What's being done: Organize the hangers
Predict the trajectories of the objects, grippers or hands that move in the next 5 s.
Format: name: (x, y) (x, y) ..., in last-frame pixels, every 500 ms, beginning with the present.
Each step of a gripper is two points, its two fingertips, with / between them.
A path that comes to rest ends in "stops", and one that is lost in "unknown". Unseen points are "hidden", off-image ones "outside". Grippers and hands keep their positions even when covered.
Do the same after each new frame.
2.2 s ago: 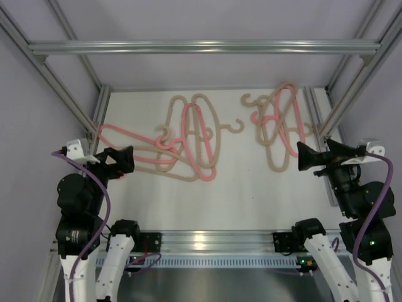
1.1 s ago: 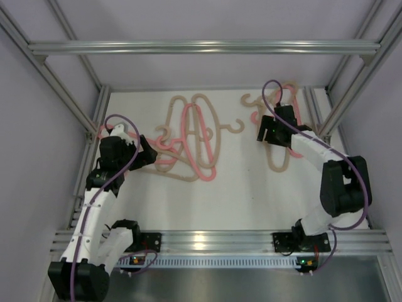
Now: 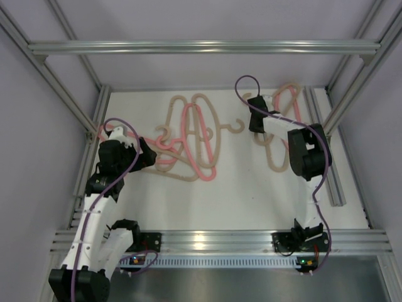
beige hanger: (274, 111) (264, 111) (253, 110) (251, 106) (258, 98) (265, 89) (269, 87) (269, 86) (266, 87) stops
robot's right gripper: (255, 129)/(256, 129) (249, 129)/(251, 130) (249, 136)/(250, 136) (256, 138)/(258, 138) (260, 125)/(261, 125) (267, 108)/(268, 109) (269, 103)/(270, 104) (271, 103)/(271, 104) (268, 105)/(268, 107) stops

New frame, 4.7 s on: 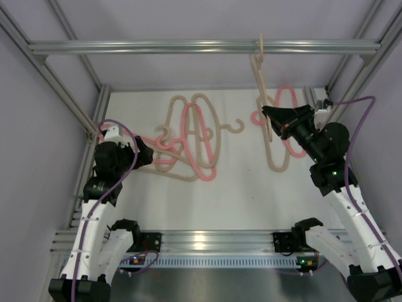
beige hanger: (262, 89) (266, 86) (290, 87) (297, 86) (295, 85) (297, 86) (307, 86) (324, 86) (327, 85) (332, 87) (334, 87)
robot's left gripper: (132, 155)/(152, 150) (132, 156)/(152, 150) (132, 156)/(152, 151) (132, 156)/(152, 151) (133, 156)/(152, 151) (133, 156)/(152, 151) (133, 156)/(152, 151) (133, 156)/(153, 151) (134, 156)/(153, 151) (140, 160)/(158, 154) (171, 143)/(190, 141)
robot's right gripper: (263, 108)/(263, 110) (272, 105)/(271, 106) (298, 107)/(298, 108) (309, 105)/(307, 108) (324, 85)/(338, 97) (277, 102)/(298, 103) (294, 102)/(304, 103) (317, 101)/(326, 103) (316, 97)/(345, 103) (266, 123)/(286, 117) (234, 153)/(252, 151)

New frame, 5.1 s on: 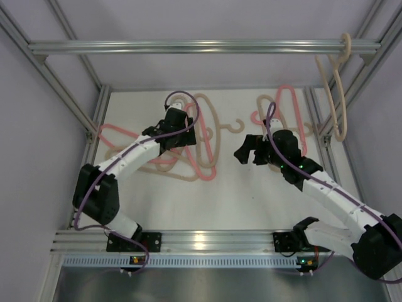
beige hanger: (335, 87) (332, 87) (327, 88) (325, 88) (328, 88) (332, 87) (325, 88) (326, 88) (329, 88) stops
beige hanger: (212, 130) (212, 130) (212, 130) (211, 131) (210, 133) (210, 128) (211, 122) (217, 122) (237, 114) (256, 106) (267, 94)
robot's left gripper: (175, 142)/(193, 140) (192, 136)/(204, 135) (191, 131)/(200, 130) (193, 137)/(199, 136) (194, 139)/(196, 138) (194, 137)/(197, 136) (197, 134)/(200, 132) (200, 136)/(202, 135) (191, 140)/(204, 130) (162, 129)/(179, 120) (150, 138)/(170, 134)
robot's right gripper: (234, 153)/(252, 152) (235, 156)/(252, 156) (234, 156)/(252, 156) (233, 156)/(250, 156) (234, 157)/(250, 157) (231, 155)/(247, 156) (217, 143)/(230, 144) (213, 145)/(215, 145) (229, 144)/(229, 144) (258, 136)/(258, 136) (276, 112)/(276, 112)

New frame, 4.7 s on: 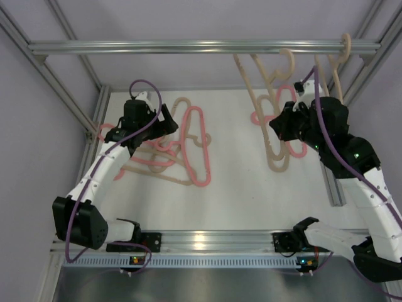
beige hanger: (266, 99) (267, 91) (267, 83) (271, 78) (284, 76) (304, 75) (314, 81) (322, 87) stops
robot's left gripper: (158, 132)/(177, 126) (147, 144)/(168, 141) (145, 147)/(165, 144) (143, 146)/(164, 144) (142, 148)/(163, 145) (141, 147)/(162, 145) (141, 147)/(162, 145) (141, 147)/(162, 145) (143, 148)/(164, 145) (146, 152)/(166, 146) (144, 155)/(160, 146)
robot's right gripper: (270, 122)/(270, 122) (271, 111)/(271, 111) (271, 106)/(271, 106) (272, 105)/(272, 105) (273, 102)/(273, 102) (298, 103)/(298, 103) (310, 103)/(311, 103) (309, 101)/(325, 107) (305, 110)/(330, 113) (247, 143)/(264, 140) (229, 161)/(246, 157)

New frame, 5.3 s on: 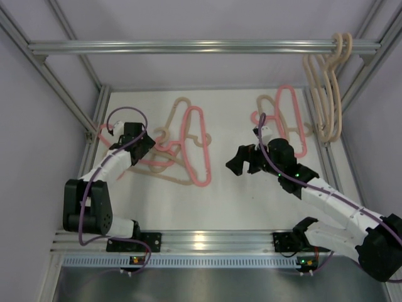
beige hanger: (151, 162) (151, 162) (151, 162) (146, 161) (161, 151) (171, 148) (170, 149) (195, 145) (247, 118) (285, 91) (291, 79)
pink hanger: (190, 146) (190, 146) (190, 146) (219, 170) stops
robot's left gripper: (139, 157)/(151, 144) (140, 154)/(149, 142) (141, 153)/(144, 147) (138, 144)/(139, 141) (153, 130)/(155, 127) (165, 128)/(167, 125) (161, 132)/(162, 129) (154, 135)/(166, 120) (132, 128)/(151, 117) (133, 140)/(155, 135) (133, 143)/(155, 138)
robot's right gripper: (226, 164)/(242, 158) (225, 164)/(241, 158) (226, 165)/(241, 159) (226, 165)/(242, 159) (218, 174)/(232, 164) (193, 175)/(205, 162) (188, 168)/(188, 168) (207, 163)/(207, 163) (254, 144)/(254, 144) (285, 113)/(285, 113) (288, 103)/(288, 103)

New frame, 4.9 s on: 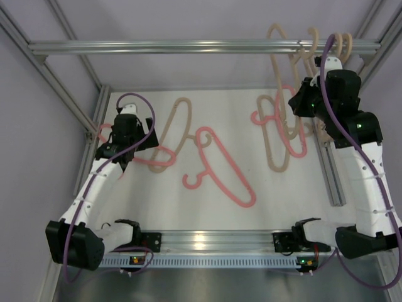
beige hanger: (330, 87) (330, 87) (332, 87) (341, 87) (344, 87) (344, 87) (344, 87) (342, 87) (341, 87) (342, 87) (345, 87)
beige hanger: (322, 87) (322, 87) (324, 87) (336, 87) (338, 87) stops
beige hanger: (291, 77) (287, 84) (296, 80) (319, 79) (328, 85) (317, 85) (300, 84) (291, 83) stops
robot's left gripper: (133, 143)/(155, 138) (134, 144)/(155, 139) (134, 144)/(155, 140) (134, 144)/(155, 140) (134, 144)/(155, 140) (146, 150)/(166, 147) (167, 136)/(184, 136) (177, 137)/(187, 139) (179, 140)/(188, 142) (181, 140)/(185, 141) (179, 139)/(181, 139)
robot's right gripper: (290, 101)/(290, 101) (287, 107)/(287, 107) (290, 102)/(290, 102) (314, 101)/(314, 101) (310, 101)/(326, 106) (292, 116)/(313, 118) (262, 132)/(279, 129) (260, 133)/(278, 129) stops

